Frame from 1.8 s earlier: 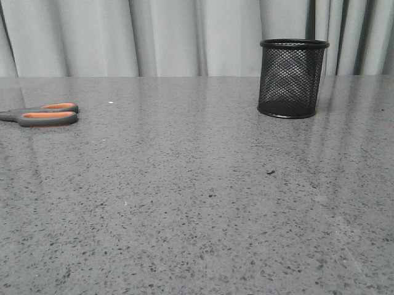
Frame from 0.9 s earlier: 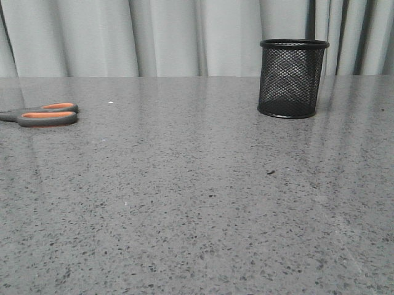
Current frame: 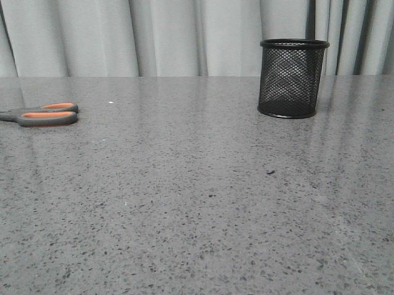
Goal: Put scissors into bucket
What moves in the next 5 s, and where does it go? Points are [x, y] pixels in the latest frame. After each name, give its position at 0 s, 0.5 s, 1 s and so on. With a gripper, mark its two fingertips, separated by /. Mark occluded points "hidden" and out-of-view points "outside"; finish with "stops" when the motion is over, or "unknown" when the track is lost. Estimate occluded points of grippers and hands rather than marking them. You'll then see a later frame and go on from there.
grey and orange scissors: [38, 115] [38, 115] [38, 115] [38, 115] [38, 115] [38, 115] [39, 115] [40, 113] [40, 113] [42, 113] [37, 20]
robot's left gripper: outside outside outside outside outside outside outside [8, 108]/outside [10, 113]/outside [7, 119]/[0, 124] outside

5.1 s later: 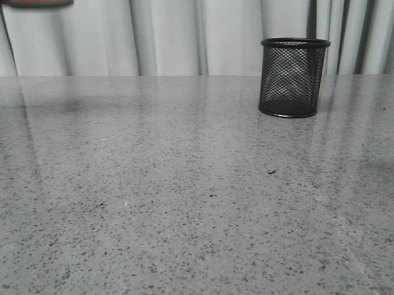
grey and orange scissors: [36, 1] hidden hidden hidden hidden hidden [326, 11] [321, 27] [321, 40] [326, 42] [326, 42]
black mesh bucket: [291, 78] [291, 78] [291, 78] [291, 78] [291, 78] [291, 78] [291, 78] [296, 77] stops

